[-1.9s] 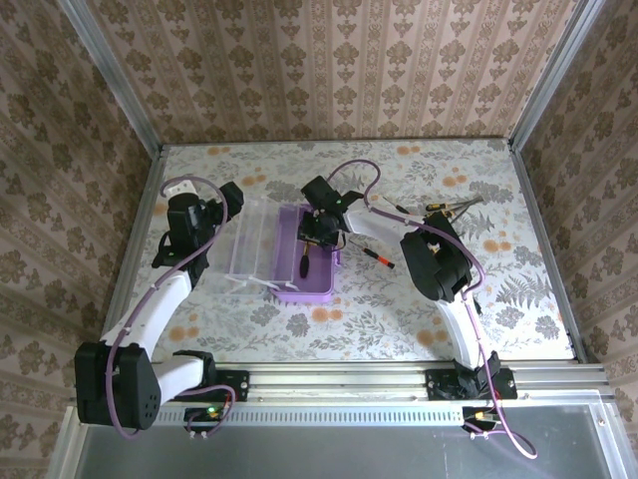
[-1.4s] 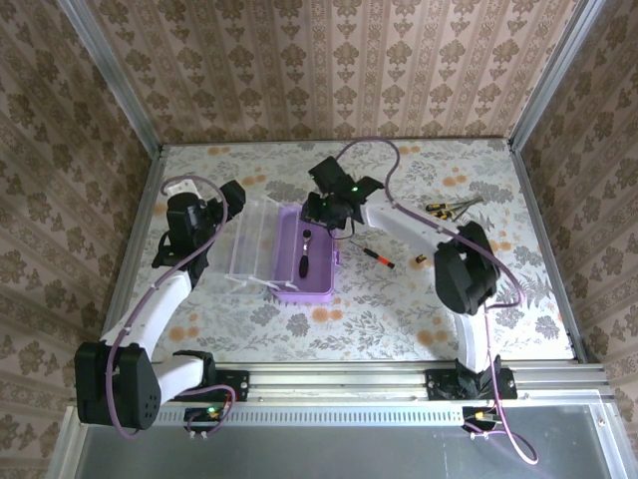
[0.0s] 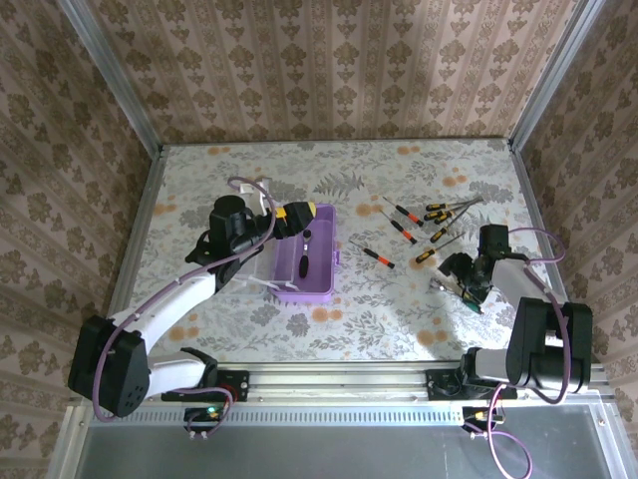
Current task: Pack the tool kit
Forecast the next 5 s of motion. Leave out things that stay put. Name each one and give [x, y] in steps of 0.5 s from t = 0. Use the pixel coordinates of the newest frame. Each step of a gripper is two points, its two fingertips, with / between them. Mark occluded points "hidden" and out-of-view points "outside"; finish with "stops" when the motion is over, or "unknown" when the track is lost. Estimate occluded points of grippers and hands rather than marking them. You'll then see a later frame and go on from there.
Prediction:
green-handled ratchet wrench: [457, 297] [453, 304] [453, 303] [436, 300] [426, 298] [425, 298] [424, 298] [422, 297] [414, 290] [373, 256] [317, 249]
robot's left gripper: [292, 210]/[313, 207] [292, 210]/[313, 207] [292, 210]/[313, 206] [291, 209]/[313, 207] [291, 209]/[313, 207] [303, 216]/[326, 214] [312, 226]/[335, 224] [312, 226]/[334, 225] [310, 225]/[332, 223] [285, 207]/[307, 202] [217, 209]/[249, 196]
robot's right gripper: [444, 271]/[463, 289] [440, 275]/[460, 294] [409, 285]/[429, 294] [402, 279]/[423, 288] [401, 267]/[421, 274] [410, 272]/[430, 278] [419, 294]/[430, 297] [419, 294]/[424, 295] [419, 294]/[422, 295] [384, 257]/[387, 257] [315, 241]/[318, 241]

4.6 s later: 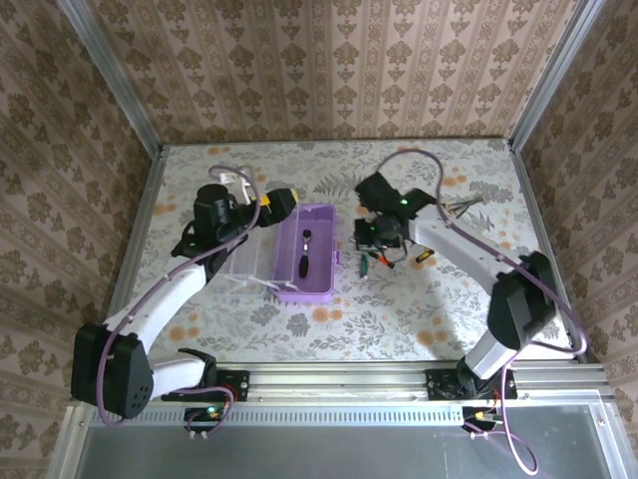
green-handled ratchet wrench: [365, 249] [317, 249] stops
robot's left gripper: [271, 199]/[295, 194] [211, 208]/[243, 194] [211, 208]/[244, 194] [214, 208]/[246, 195] [218, 205]/[250, 193] [230, 200]/[260, 189] [281, 209]/[308, 209] [277, 207]/[306, 208] [276, 209]/[305, 211] [275, 209]/[305, 213] [283, 215]/[305, 213]
robot's right gripper: [363, 245]/[365, 245] [316, 244]/[319, 244] [315, 246]/[318, 246] [314, 245]/[319, 245] [309, 239]/[318, 240] [346, 216]/[355, 217] [375, 243]/[388, 242] [374, 250]/[388, 248] [366, 256]/[380, 254] [373, 251]/[377, 250] [378, 238]/[382, 239]

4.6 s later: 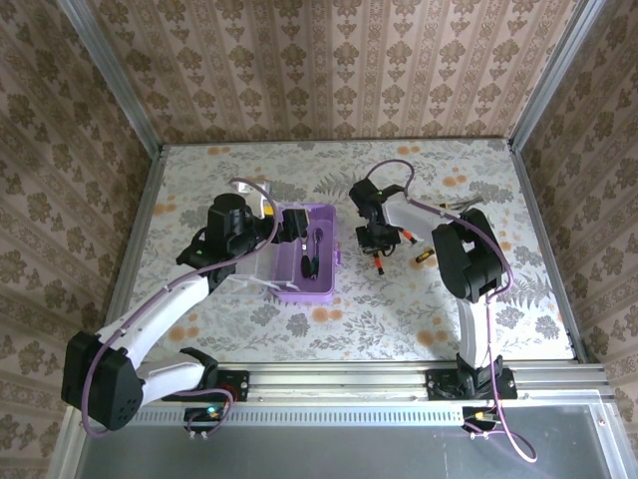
orange and black screwdriver: [375, 253] [378, 240] [361, 232] [355, 234] [354, 236] [316, 231] [260, 225] [251, 238] [249, 245] stops
robot's left gripper: [273, 209]/[304, 212] [291, 223]/[312, 222] [335, 257]/[349, 258] [349, 253]/[358, 253] [352, 255]/[356, 255] [349, 251]/[350, 251] [268, 229]/[270, 229] [253, 253]/[254, 253] [249, 260]/[252, 260] [242, 253]/[253, 253] [215, 240]/[247, 237]
robot's right gripper: [374, 250]/[378, 249] [377, 236]/[381, 237] [360, 221]/[363, 223] [354, 237]/[357, 239] [352, 235]/[355, 237] [351, 220]/[362, 227] [374, 217]/[387, 224] [375, 226]/[388, 234] [380, 230]/[393, 239] [382, 229]/[395, 238] [387, 225]/[403, 231]

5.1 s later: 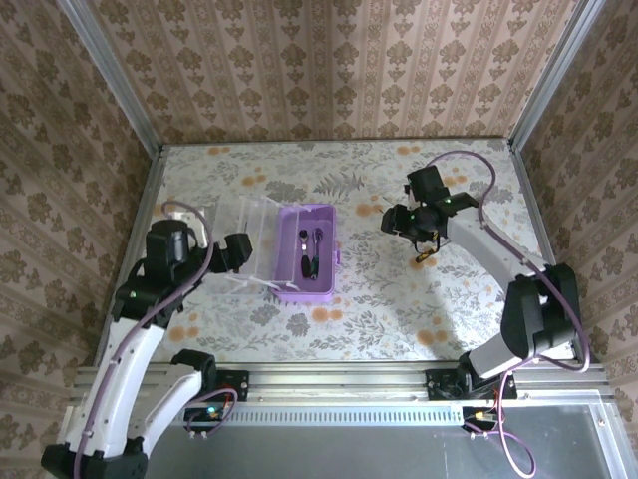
orange and black screwdriver: [400, 229] [400, 229] [400, 229] [399, 229] [397, 231] [395, 232] [375, 223] [352, 233] [351, 236] [349, 238] [335, 240]
robot's left gripper: [214, 244]/[246, 239] [234, 255]/[259, 246] [237, 250]/[261, 240] [238, 249]/[262, 239] [237, 250]/[262, 240] [248, 246]/[269, 236] [289, 253]/[307, 249] [322, 249]/[337, 248] [341, 254]/[353, 253] [352, 251]/[353, 251] [348, 252]/[349, 252]
robot's right gripper: [387, 226]/[404, 231] [390, 222]/[407, 222] [389, 224]/[404, 223] [394, 225]/[405, 224] [394, 226]/[400, 225] [393, 228]/[398, 228] [374, 216]/[378, 217] [351, 224]/[354, 225] [348, 236]/[351, 237] [348, 234]/[352, 235] [356, 218]/[371, 224]

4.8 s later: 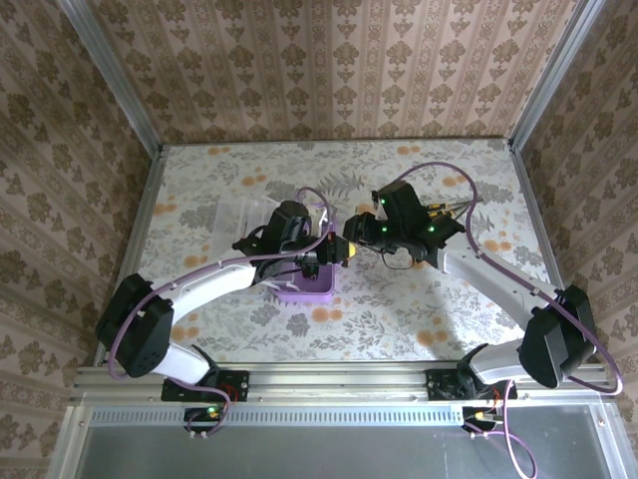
orange and black screwdriver: [349, 238] [308, 242] [268, 245] [238, 247] stops
robot's left gripper: [352, 251]/[353, 251] [318, 233]/[319, 233] [251, 252]/[252, 252] [249, 258]/[250, 258] [247, 259]/[248, 259] [245, 258]/[251, 258] [241, 254]/[248, 253] [210, 245]/[243, 241] [224, 257]/[252, 250] stops
robot's right gripper: [345, 232]/[357, 237] [383, 208]/[398, 216] [380, 227]/[395, 236] [378, 227]/[393, 236] [379, 227]/[393, 236] [379, 227]/[394, 236] [378, 228]/[394, 237] [382, 210]/[407, 216] [385, 207]/[405, 213] [387, 204]/[410, 208] [390, 213]/[410, 217]

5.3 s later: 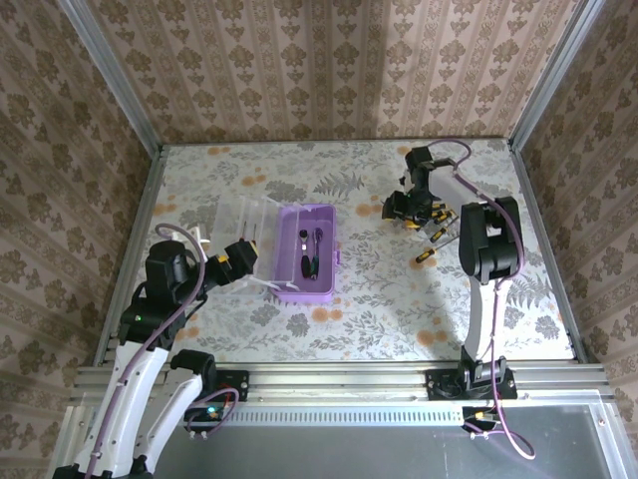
orange and black screwdriver: [405, 212] [406, 213] [406, 213] [400, 216] [395, 219] [399, 221] [374, 219] [346, 230] [338, 234] [323, 236] [260, 232]
robot's left gripper: [227, 258]/[253, 247] [227, 259]/[253, 248] [226, 259]/[252, 248] [226, 259]/[252, 249] [226, 259]/[252, 249] [230, 259]/[254, 251] [292, 260]/[308, 259] [318, 249]/[334, 249] [333, 246]/[338, 246] [329, 247]/[330, 247] [257, 243]/[258, 243]
robot's right gripper: [388, 218]/[406, 223] [396, 208]/[419, 212] [394, 214]/[415, 217] [383, 217]/[402, 219] [392, 219]/[397, 218] [396, 217]/[400, 217] [362, 216]/[366, 217] [342, 225]/[345, 226] [331, 229]/[333, 229] [327, 222]/[344, 228] [364, 222]/[383, 230]

